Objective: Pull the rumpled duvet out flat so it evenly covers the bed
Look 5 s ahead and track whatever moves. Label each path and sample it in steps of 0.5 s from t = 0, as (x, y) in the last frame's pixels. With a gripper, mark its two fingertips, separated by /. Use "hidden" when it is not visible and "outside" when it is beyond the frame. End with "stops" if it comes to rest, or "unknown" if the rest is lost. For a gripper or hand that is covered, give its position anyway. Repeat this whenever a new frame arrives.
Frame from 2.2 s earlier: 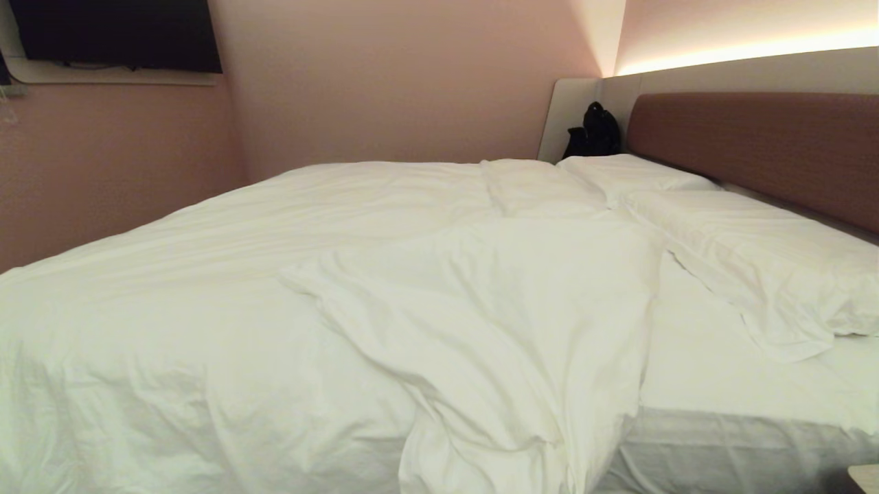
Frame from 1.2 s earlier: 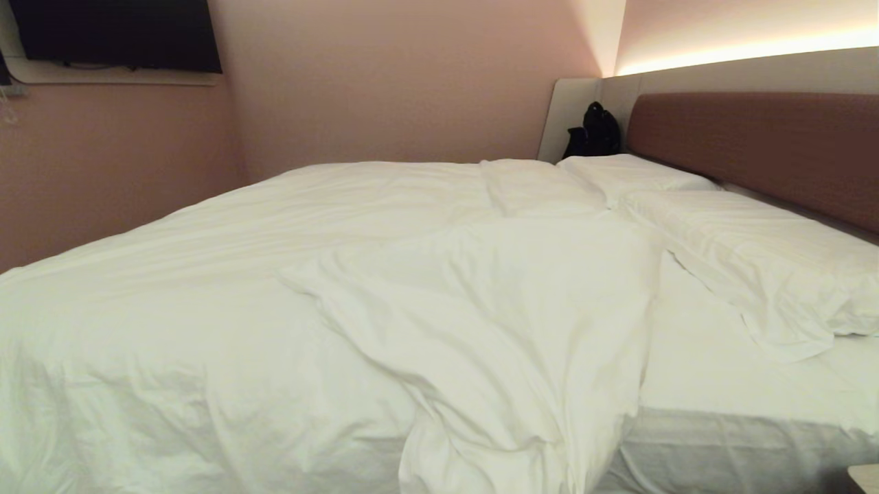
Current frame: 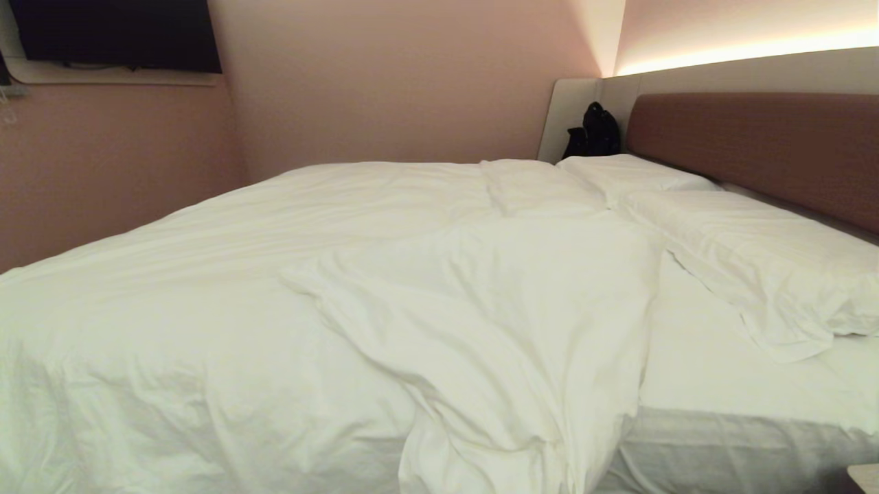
robot's right gripper: outside (713, 228)/(714, 228) (607, 260)/(607, 260) (586, 275)/(586, 275) (569, 284)/(569, 284) (550, 284)/(571, 280) (527, 307)/(564, 290) (510, 345)/(548, 325) (513, 354)/(541, 341) (524, 346)/(543, 338) (560, 319)/(560, 319)

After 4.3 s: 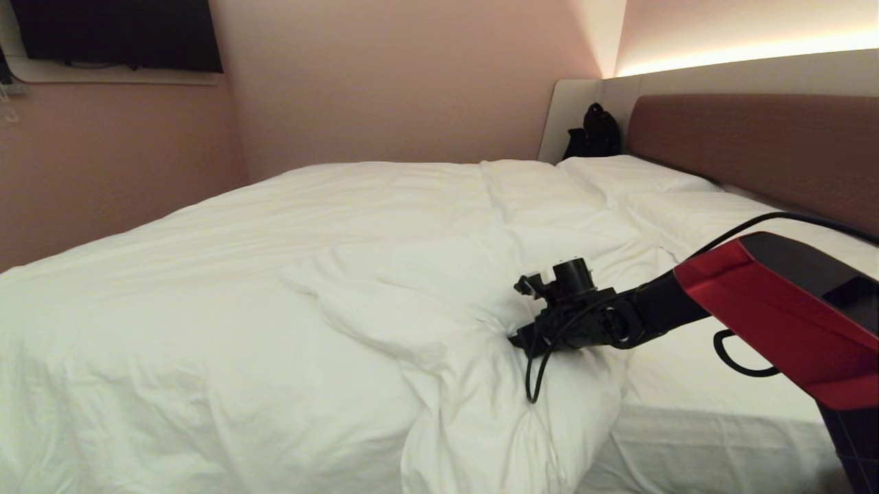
white duvet: (349, 346) (350, 345) (351, 345) (354, 346) (362, 347) (367, 348) stops
robot's right gripper: (519, 352)/(540, 343) (545, 331)/(545, 331) (573, 305)/(573, 304) (610, 302)/(610, 302) (665, 355)/(666, 355) (679, 369)/(680, 369) (666, 367)/(701, 360) (646, 301)/(697, 288) (561, 264)/(613, 247) (505, 302)/(554, 279) (486, 342)/(532, 315)

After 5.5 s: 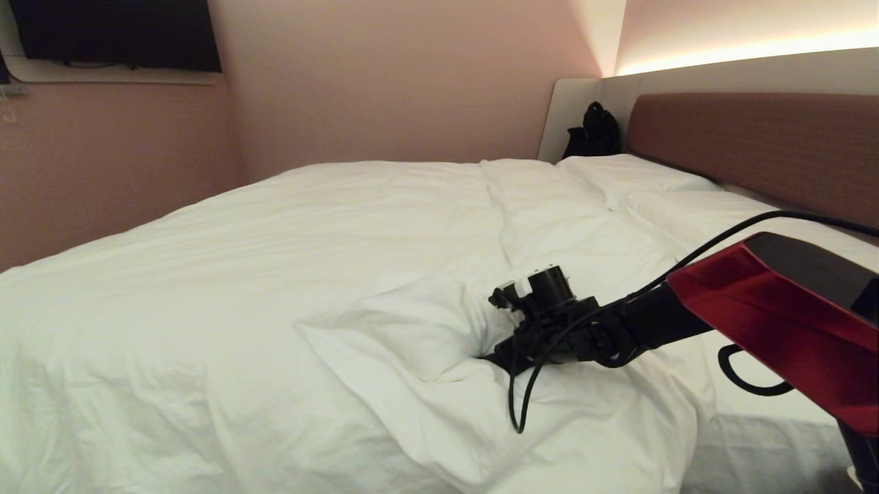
white duvet: (368, 349) (367, 349) (369, 349) (378, 350) (388, 351) (393, 353) (395, 354) stops
robot's right gripper: (486, 370)/(528, 345) (499, 368)/(523, 355) (520, 345)/(527, 341) (592, 327)/(593, 326) (690, 339)/(691, 339) (710, 377)/(711, 376) (700, 403)/(729, 392) (722, 434)/(776, 409) (794, 474)/(851, 449) (803, 439)/(803, 439) (799, 397)/(799, 397)

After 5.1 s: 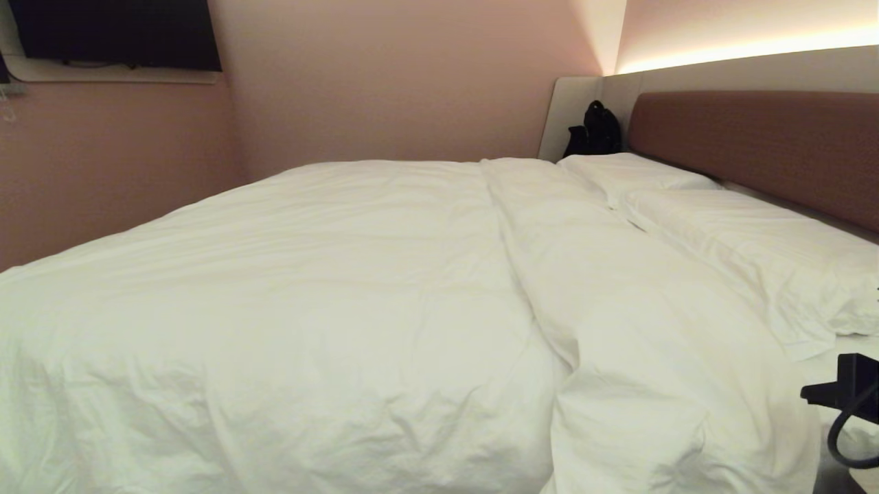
robot's right gripper: (804, 395)/(804, 395) (854, 392)/(855, 392) (804, 387)/(804, 388) (778, 386)/(797, 380) (788, 408)/(828, 395) (779, 429)/(828, 418) (757, 429)/(802, 413) (729, 427)/(772, 411) (710, 412)/(755, 405) (719, 414)/(746, 411) (743, 416)/(752, 415)

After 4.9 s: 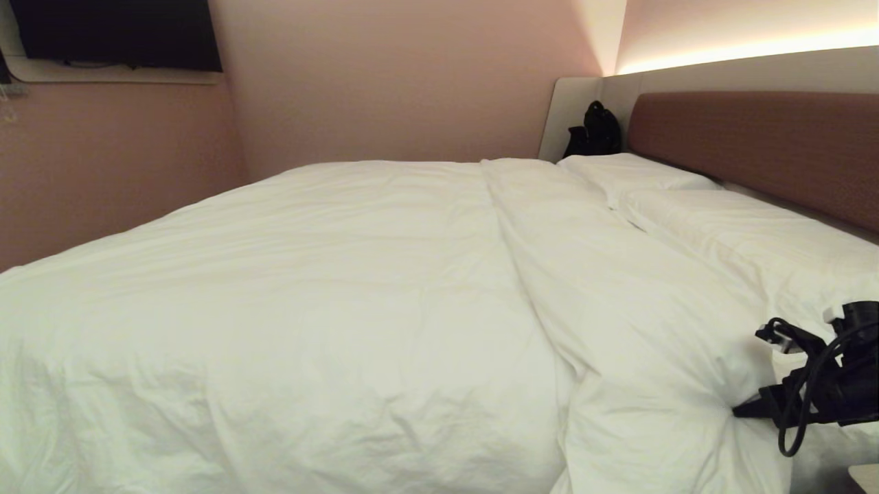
robot's right gripper: (734, 416)/(751, 413) (787, 424)/(787, 424) (800, 444)/(800, 444) (786, 453)/(808, 450) (772, 444)/(822, 436) (794, 428)/(834, 422) (828, 411)/(828, 411) (870, 415)/(870, 415) outside (861, 426)/(861, 425) outside

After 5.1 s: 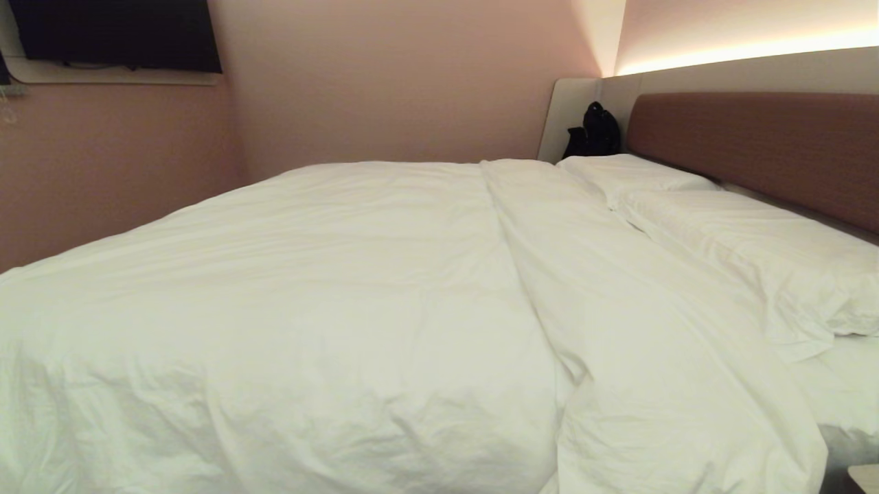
white duvet: (404, 354) (404, 354) (404, 354) (403, 353) (399, 346) (391, 335) stops

